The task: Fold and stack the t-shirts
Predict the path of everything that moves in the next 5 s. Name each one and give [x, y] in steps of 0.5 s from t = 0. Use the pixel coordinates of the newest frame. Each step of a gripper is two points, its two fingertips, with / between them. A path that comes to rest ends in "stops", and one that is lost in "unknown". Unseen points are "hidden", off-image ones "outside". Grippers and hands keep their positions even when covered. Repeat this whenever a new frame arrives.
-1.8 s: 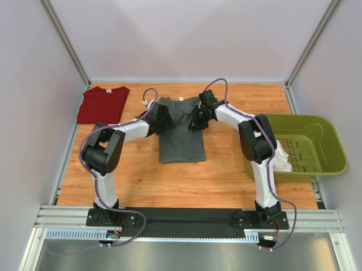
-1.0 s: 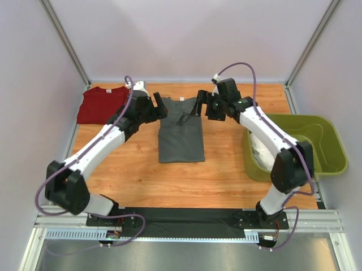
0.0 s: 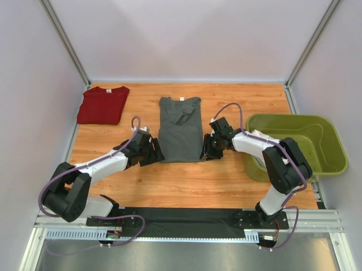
dark grey t-shirt: [181, 130] [181, 130] [181, 130] [181, 130] [181, 145] [179, 153] [177, 152] [177, 149] [177, 149] [176, 146] [175, 143]
robot's left gripper: [153, 162]/[164, 158] [158, 159]/[167, 155] [158, 159]/[166, 156] [164, 158]/[164, 158] [156, 172]/[156, 172] [151, 177]/[151, 177] [147, 155]/[147, 155] [148, 147]/[148, 147] [149, 142]/[149, 142] [149, 134]/[149, 134] [150, 130]/[150, 130]
robot's right gripper: [200, 158]/[205, 159] [200, 159]/[200, 159] [199, 159]/[200, 159] [199, 159]/[199, 159] [203, 175]/[203, 175] [204, 183]/[204, 183] [203, 159]/[203, 159] [202, 151]/[202, 151] [201, 144]/[201, 144] [200, 135]/[200, 135] [198, 131]/[198, 131]

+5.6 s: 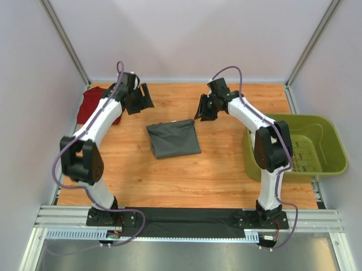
robot's left gripper: [141, 111]/[153, 106] [157, 130]/[157, 130] [159, 122]/[159, 122] [156, 114]/[157, 114] [150, 108]/[150, 108] [162, 141]/[162, 141] [162, 146]/[162, 146] [162, 106]/[162, 106] [162, 124]/[162, 124] [165, 123]/[165, 123] [153, 108]/[166, 102]
robot's right gripper: [195, 118]/[200, 120] [185, 123]/[185, 123] [188, 121]/[188, 121] [192, 120]/[193, 120] [194, 108]/[196, 108] [190, 124]/[191, 124] [192, 124]/[193, 124] [194, 118]/[194, 118] [198, 143]/[198, 143] [196, 153]/[196, 153] [196, 140]/[198, 140]

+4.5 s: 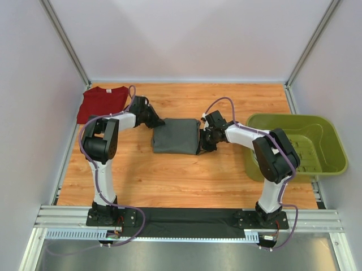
dark grey t-shirt: [176, 136] [176, 136] [176, 136] [176, 136] [177, 136] [169, 128] [136, 110] [120, 102] [116, 102] [109, 101] [107, 105]
robot's left gripper: [165, 123]/[165, 123] [150, 104]/[163, 99] [145, 138]/[159, 134] [154, 137]/[165, 132] [162, 135]/[164, 134] [155, 122]/[155, 122] [127, 103]/[127, 103] [117, 92]/[117, 92] [110, 92]/[110, 92] [98, 92]/[98, 92] [93, 99]/[93, 99]
robot's right gripper: [196, 153]/[197, 153] [194, 132]/[200, 133] [213, 115]/[230, 120] [221, 114]/[239, 120] [223, 117]/[240, 123] [224, 118]/[242, 125] [227, 118]/[245, 125] [224, 115]/[241, 122] [221, 114]/[238, 121] [218, 113]/[235, 120] [217, 114]/[234, 120]

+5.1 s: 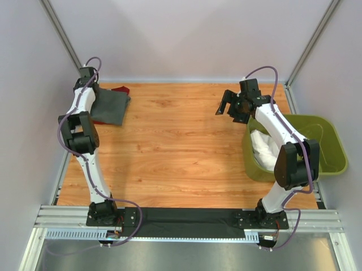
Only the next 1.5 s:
robot's left gripper: [90, 101]/[90, 101] [79, 101]/[91, 100] [69, 99]/[88, 93] [85, 104]/[106, 101]
robot's right gripper: [217, 114]/[234, 120] [218, 113]/[234, 119] [223, 104]/[241, 109] [242, 106]/[264, 109]

